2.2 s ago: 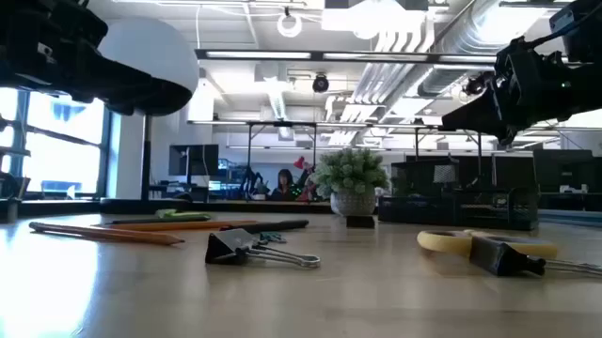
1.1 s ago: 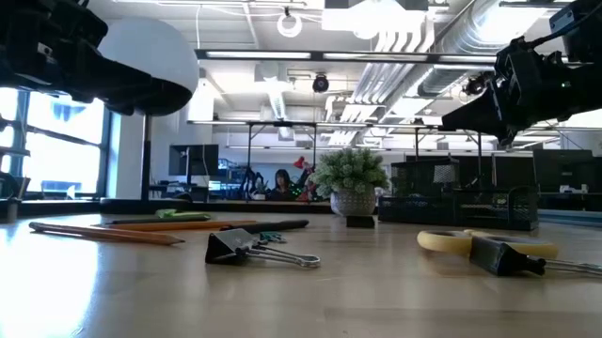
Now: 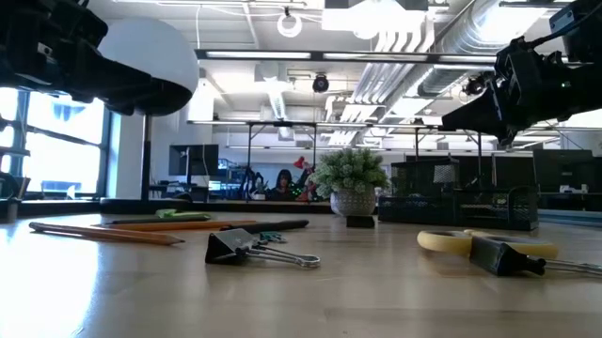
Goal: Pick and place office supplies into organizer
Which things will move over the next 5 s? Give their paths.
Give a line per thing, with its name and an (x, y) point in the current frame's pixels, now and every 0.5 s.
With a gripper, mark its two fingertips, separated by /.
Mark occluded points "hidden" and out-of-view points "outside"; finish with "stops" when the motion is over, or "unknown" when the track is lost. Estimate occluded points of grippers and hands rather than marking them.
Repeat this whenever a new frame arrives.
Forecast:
robot's left gripper: (161, 87)/(152, 81) (161, 80)/(152, 74) (161, 33)/(152, 22) (162, 24)/(156, 11) (174, 28)/(169, 15) (202, 65)/(199, 54) (225, 84)/(222, 75) (231, 89)/(228, 81) stops
robot's right gripper: (442, 121)/(442, 122) (442, 121)/(442, 122) (442, 121)/(442, 122) (441, 114)/(441, 115) (421, 66)/(421, 67) (373, 109)/(371, 108) (365, 186)/(354, 181) (359, 200)/(334, 185) (359, 206)/(342, 200) (354, 205)/(351, 205) (363, 211)/(363, 211)

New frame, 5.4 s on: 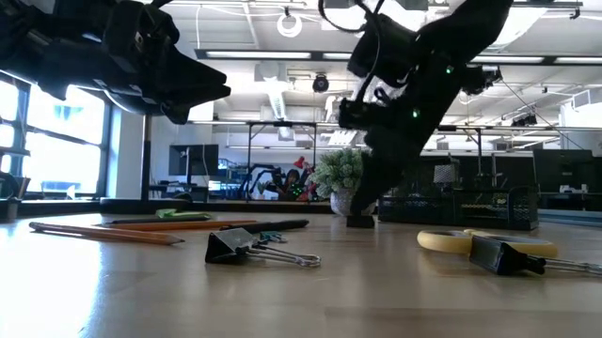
black binder clip: (360, 222) (366, 206) (372, 191) (401, 174) (411, 177) (416, 187) (416, 202) (415, 208) stops
robot's left gripper: (231, 90)/(228, 81) (230, 95)/(228, 87) (230, 95)/(228, 87) (230, 96)/(228, 88) (230, 97)/(228, 89) (230, 97)/(228, 89) (229, 99)/(227, 90) (230, 99)/(228, 91) (229, 102)/(227, 94) (229, 104)/(227, 96) (228, 107)/(226, 100)
robot's right gripper: (353, 215)/(355, 214) (357, 225)/(357, 224) (362, 189)/(362, 189) (406, 165)/(406, 165) (411, 170)/(411, 170) (419, 180)/(419, 180) (420, 181)/(412, 176) (346, 145)/(340, 146) (294, 162)/(286, 158) (276, 188)/(267, 185) (276, 225)/(264, 218)

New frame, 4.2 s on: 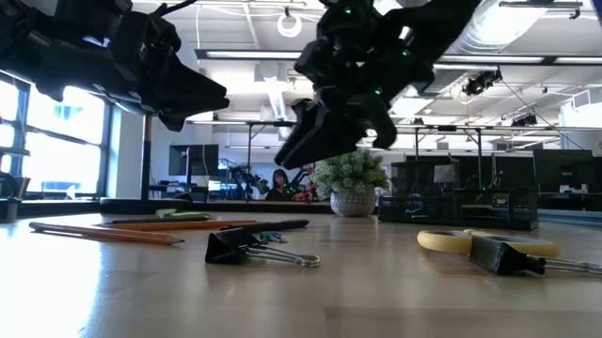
black pen: (266, 226) (266, 226) (270, 226) (282, 226) (286, 225) (287, 223) (288, 221) (316, 184) (351, 139) (387, 93) (398, 107)
robot's right gripper: (281, 164)/(274, 160) (272, 204)/(262, 199) (281, 228)/(273, 224) (295, 230)/(292, 228) (338, 156)/(338, 156) (289, 194)/(284, 190) (300, 231)/(297, 229) (326, 235)/(325, 234) (337, 153)/(337, 153) (392, 101)/(392, 101) (412, 126)/(413, 126)

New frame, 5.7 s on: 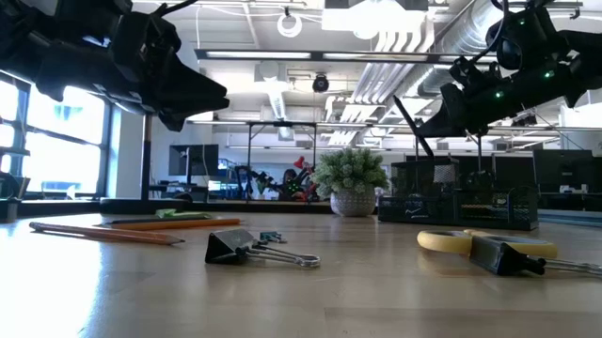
black pen: (414, 128) (415, 151) (416, 174) (417, 183) stops
robot's left gripper: (229, 102)/(228, 94) (229, 104)/(227, 96) (229, 105)/(227, 97) (228, 106)/(227, 98) (229, 102)/(228, 94) (230, 99)/(228, 90) (234, 85)/(233, 78) (238, 81)/(237, 75) (238, 87)/(237, 80) (236, 96)/(235, 89) (235, 99)/(234, 92)
robot's right gripper: (415, 134)/(416, 134) (417, 138)/(417, 138) (420, 143)/(423, 144) (415, 138)/(420, 140) (395, 90)/(396, 95) (403, 129)/(393, 132) (440, 131)/(416, 135) (503, 197)/(465, 196) (478, 204)/(442, 197) (505, 246)/(449, 235) (503, 251)/(461, 244)

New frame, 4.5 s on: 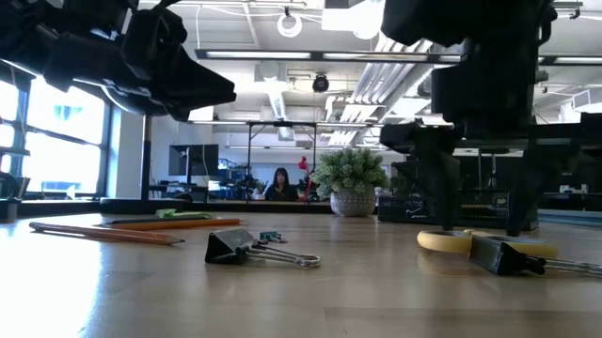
yellow-handled scissors: (484, 243) (482, 243) (452, 243) (410, 163) (372, 74) (393, 69) (413, 99) (416, 111) (419, 122) (418, 136) (410, 158)
robot's right gripper: (505, 246)/(449, 235) (503, 251)/(461, 244) (481, 248)/(454, 243) (436, 183)/(416, 180) (383, 83)/(377, 83) (394, 75)/(396, 75) (412, 104)/(416, 106) (418, 126)/(422, 128) (420, 132)/(424, 134) (421, 135)/(425, 137) (420, 134)/(432, 138)

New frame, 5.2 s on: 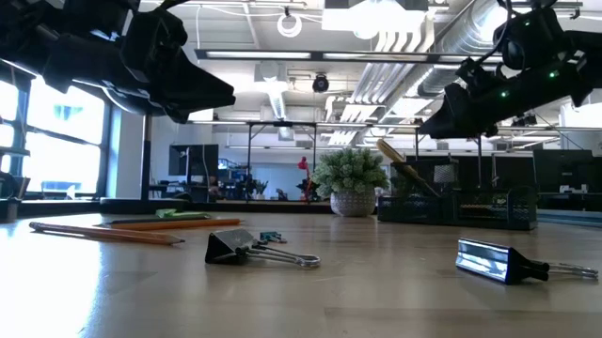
robot's left gripper: (235, 99)/(234, 93) (235, 99)/(234, 93) (235, 99)/(234, 93) (235, 100)/(234, 93) (235, 101)/(234, 95) (233, 106)/(235, 101) (233, 120)/(235, 116) (209, 147)/(212, 144) (182, 170)/(184, 167) (169, 184)/(170, 181) (192, 168)/(191, 164)
robot's right gripper: (418, 130)/(429, 135) (408, 104)/(414, 112) (404, 68)/(405, 79) (371, 66)/(372, 77) (333, 76)/(333, 83) (339, 82)/(338, 89) (341, 90)/(340, 97) (340, 92)/(340, 98) (335, 85)/(334, 90) (335, 85)/(333, 90) (346, 95)/(339, 104)

